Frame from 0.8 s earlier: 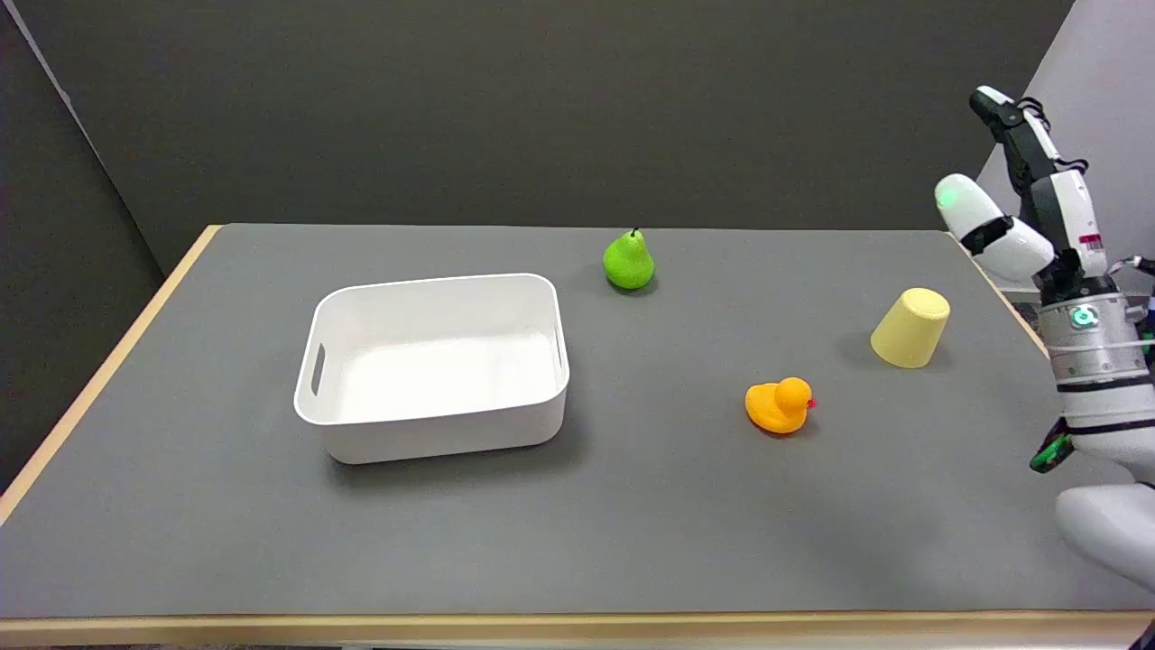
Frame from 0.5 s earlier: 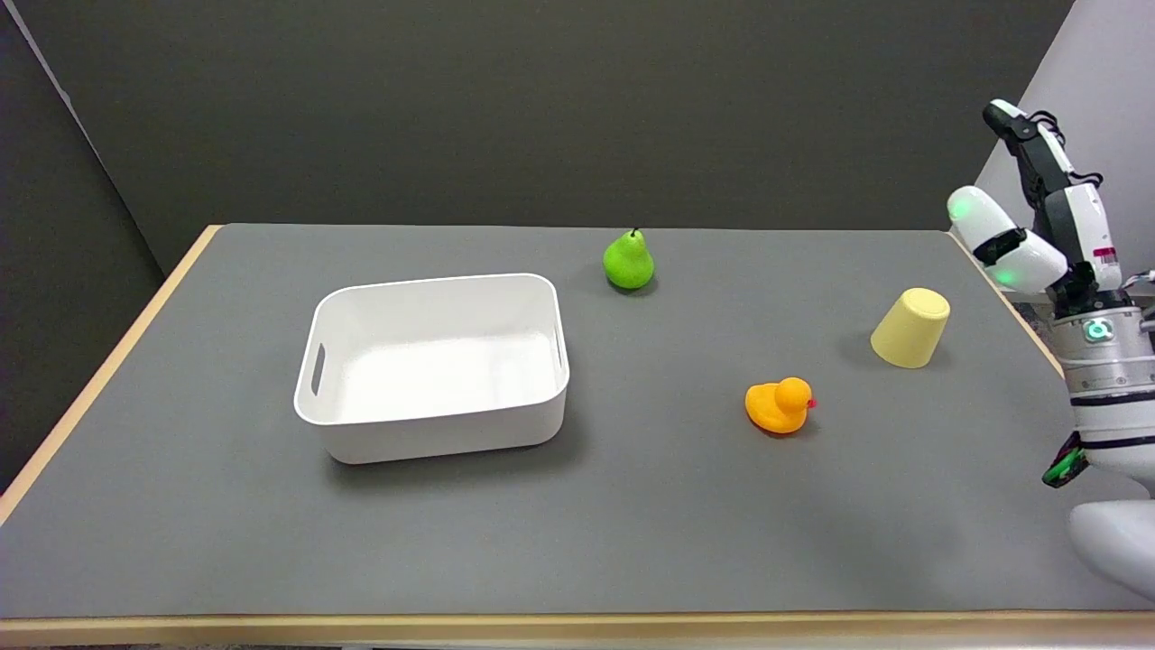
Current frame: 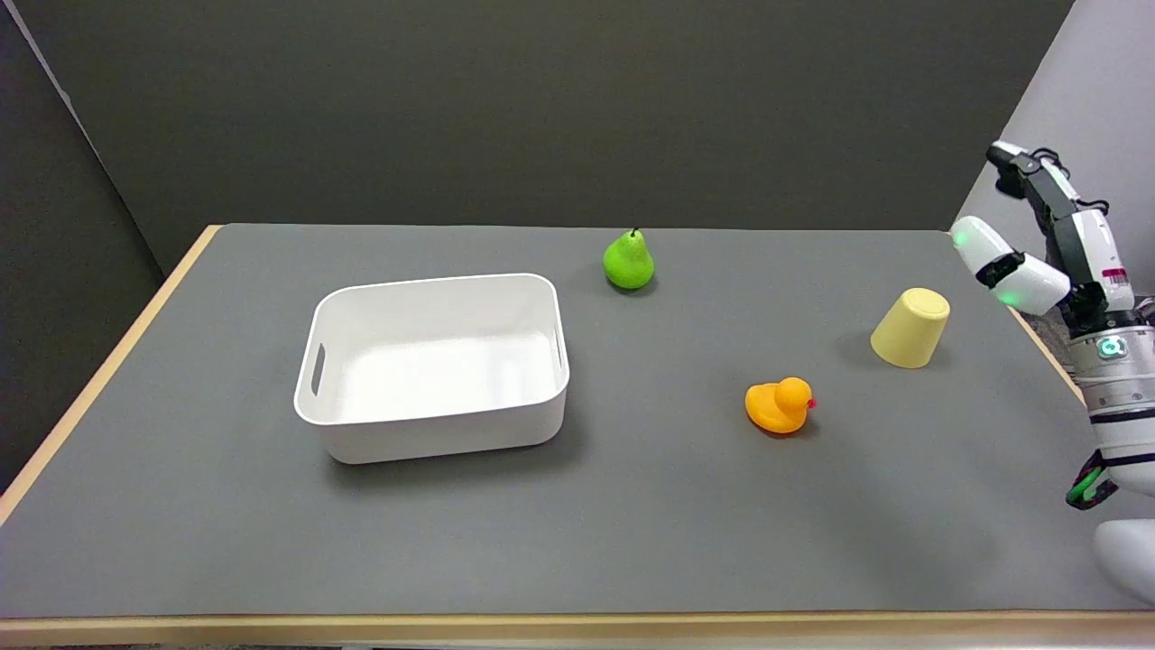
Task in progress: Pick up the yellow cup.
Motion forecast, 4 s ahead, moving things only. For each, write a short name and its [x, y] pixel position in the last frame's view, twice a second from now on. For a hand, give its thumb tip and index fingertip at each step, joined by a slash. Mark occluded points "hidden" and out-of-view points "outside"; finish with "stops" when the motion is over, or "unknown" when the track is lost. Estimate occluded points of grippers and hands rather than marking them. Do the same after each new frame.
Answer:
white robot hand: [962, 226]/[996, 150] [950, 247]/[978, 178] [938, 269]/[960, 206] [926, 291]/[942, 235] [914, 306]/[928, 252] [902, 321]/[914, 270] [890, 336]/[901, 287] [886, 347]/[896, 300] [876, 330]/[891, 282]

